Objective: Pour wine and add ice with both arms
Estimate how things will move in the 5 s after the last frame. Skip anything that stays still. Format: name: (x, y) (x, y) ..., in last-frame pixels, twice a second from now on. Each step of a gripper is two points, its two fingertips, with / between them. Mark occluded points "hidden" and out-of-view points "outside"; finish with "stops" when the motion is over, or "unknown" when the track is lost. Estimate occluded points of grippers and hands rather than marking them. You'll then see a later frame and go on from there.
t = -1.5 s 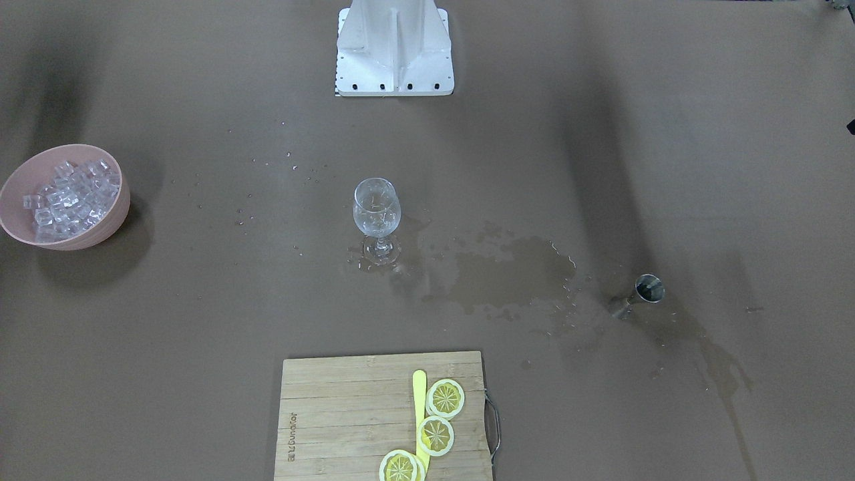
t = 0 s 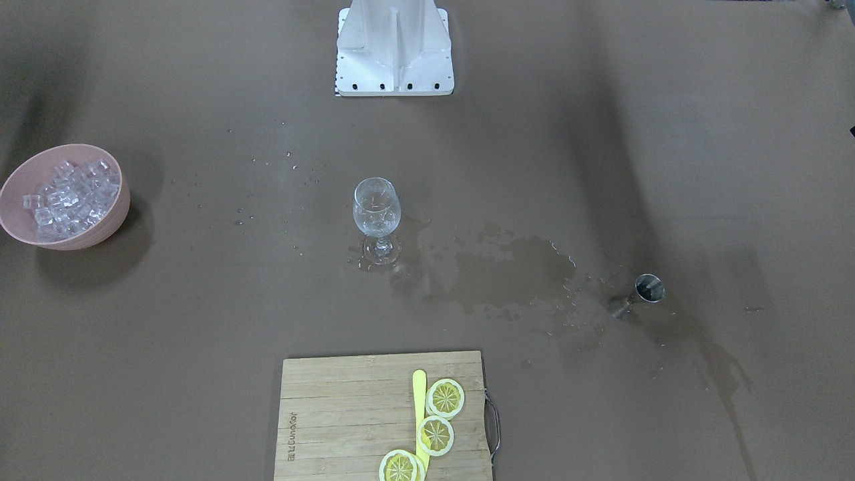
robot's left gripper: outside outside/(849, 135) (850, 162)/(805, 139) (822, 201)/(770, 178) (801, 228)/(748, 209) (744, 256)/(692, 238) (702, 260)/(652, 241) (670, 271)/(621, 254) (668, 289)/(617, 275) (656, 300)/(606, 287) (651, 305)/(600, 292)

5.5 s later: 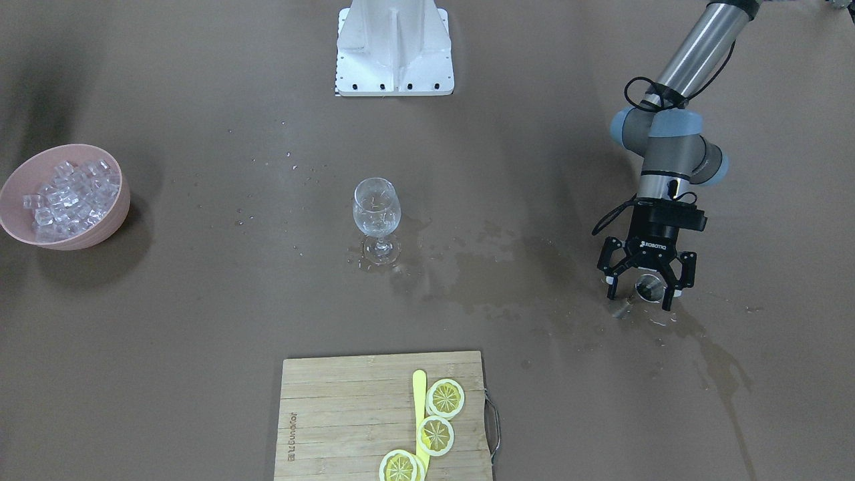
steel jigger: (637, 295) (637, 295) (637, 295) (632, 293) (626, 289) (613, 275) (600, 265) (583, 253) (564, 243) (544, 233) (514, 221)
robot's left gripper: (662, 311)/(611, 300) (665, 315)/(615, 306) (651, 319)/(623, 313) (638, 318)/(627, 316) (619, 313)/(607, 310) (600, 299)/(588, 294) (589, 293)/(578, 288) (575, 283)/(563, 277) (563, 269)/(550, 263) (554, 265)/(542, 259) (509, 252)/(497, 247)

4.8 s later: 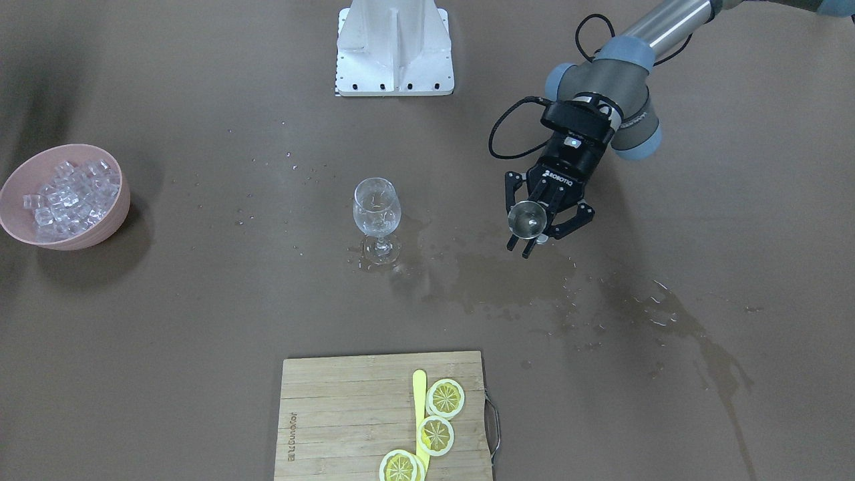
steel jigger: (530, 226) (480, 211) (449, 201) (430, 192) (419, 188) (421, 192) (423, 195) (423, 185) (422, 174) (421, 163) (491, 192)
robot's left gripper: (523, 257)/(510, 250) (479, 246)/(469, 241) (439, 225)/(429, 221) (418, 215)/(410, 212) (413, 217)/(408, 216) (415, 220)/(412, 219) (418, 223)/(416, 224) (420, 221)/(419, 222) (413, 207)/(414, 208) (414, 190)/(412, 192) (466, 212)/(454, 212)

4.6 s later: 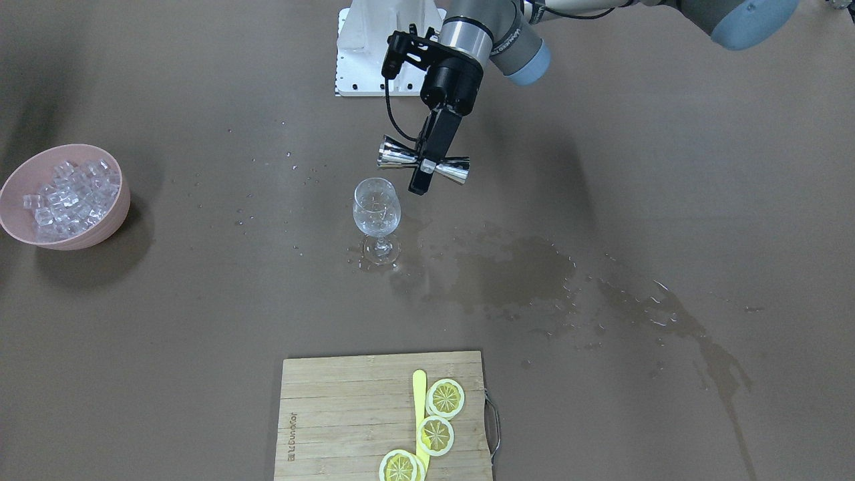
steel jigger: (421, 162) (501, 197) (582, 231) (668, 289) (730, 343) (749, 357) (765, 369) (760, 370) (761, 381) (764, 401) (767, 420)
robot's left gripper: (418, 190)/(415, 193) (475, 217)/(463, 216) (563, 254)/(549, 253) (678, 312)/(665, 313) (739, 367)/(726, 370) (761, 381)/(749, 384) (757, 382)/(746, 384) (749, 380)/(738, 382) (743, 380)/(731, 382) (747, 378)/(722, 382) (747, 372)/(707, 378)

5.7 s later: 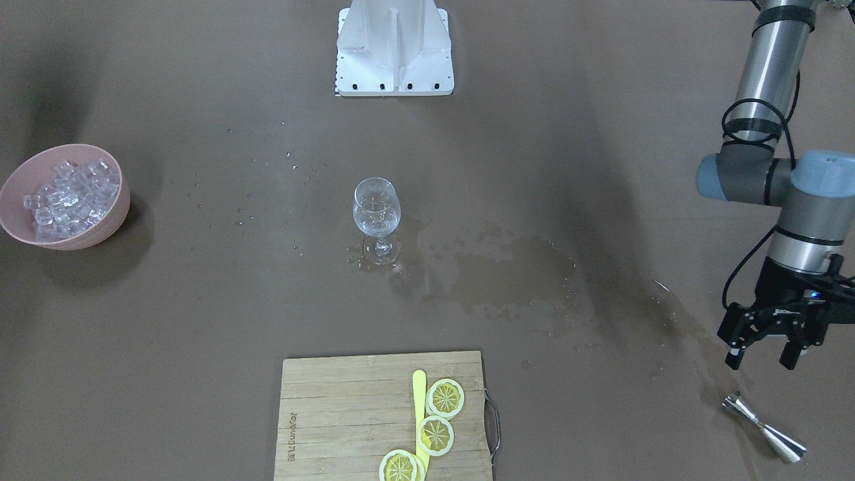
clear ice cube: (64, 192) (64, 192) (64, 192) (64, 192) (64, 192) (64, 192) (64, 192) (79, 191) (132, 187) (219, 182) (306, 177)
robot's left gripper: (780, 368)/(729, 368) outside/(820, 325) outside/(840, 283) outside/(837, 264) outside/(838, 264) outside/(837, 263) outside/(838, 263) outside/(838, 263) outside/(837, 252) outside outside
robot's right gripper: outside outside outside (61, 163)/(6, 184) (80, 174)/(31, 194) (83, 190)/(39, 208) (70, 196)/(57, 201) (78, 183)/(66, 188) (140, 186)/(126, 192) (259, 180)/(246, 185) (353, 176)/(340, 180)

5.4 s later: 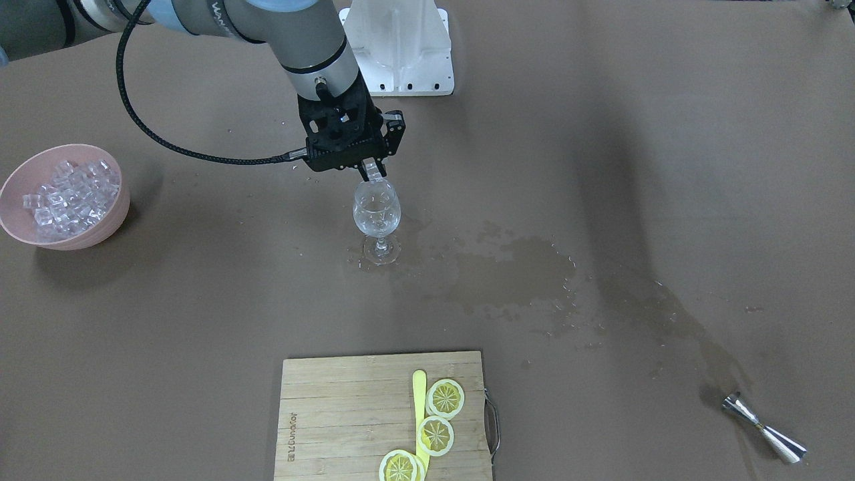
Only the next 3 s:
clear ice cube: (374, 174) (374, 193) (376, 213) stops
robot's right gripper: (380, 177)/(367, 181) (382, 182)/(368, 186) (379, 180)/(327, 193) (212, 206)/(150, 224) outside outside outside

